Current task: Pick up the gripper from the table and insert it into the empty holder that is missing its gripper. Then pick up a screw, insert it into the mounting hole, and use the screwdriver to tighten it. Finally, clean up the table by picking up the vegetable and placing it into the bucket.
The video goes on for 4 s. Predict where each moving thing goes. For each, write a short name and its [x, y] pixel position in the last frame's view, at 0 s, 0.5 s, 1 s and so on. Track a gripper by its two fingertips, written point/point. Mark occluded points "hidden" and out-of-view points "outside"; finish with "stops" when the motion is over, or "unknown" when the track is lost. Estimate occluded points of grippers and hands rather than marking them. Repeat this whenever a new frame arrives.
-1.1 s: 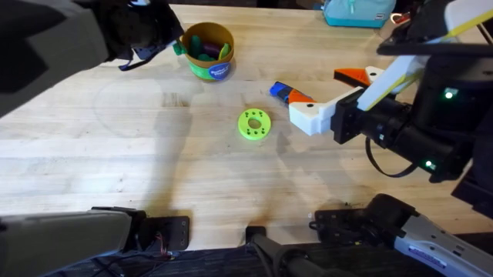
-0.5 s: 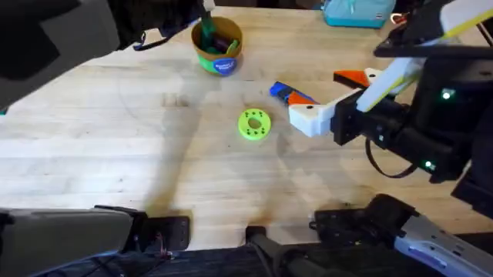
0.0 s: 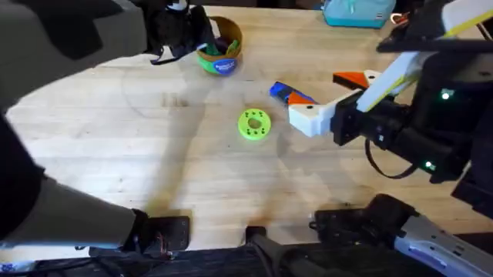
green toy vegetable: [211, 46] [216, 45] [227, 48] stops
left gripper: [203, 45]/[216, 41] [183, 50]/[229, 38] [178, 40]/[234, 22] [181, 95]/[226, 85] [176, 109]/[220, 108] [176, 109]/[220, 108] [173, 108]/[218, 107] [160, 106]/[205, 104] [148, 112]/[195, 109]
right gripper: [292, 94]/[333, 76] [292, 92]/[333, 78] [292, 92]/[333, 78] [292, 92]/[333, 78] [292, 92]/[333, 78] [292, 92]/[333, 78] [294, 91]/[334, 78] [304, 91]/[343, 81] [314, 91]/[352, 83]

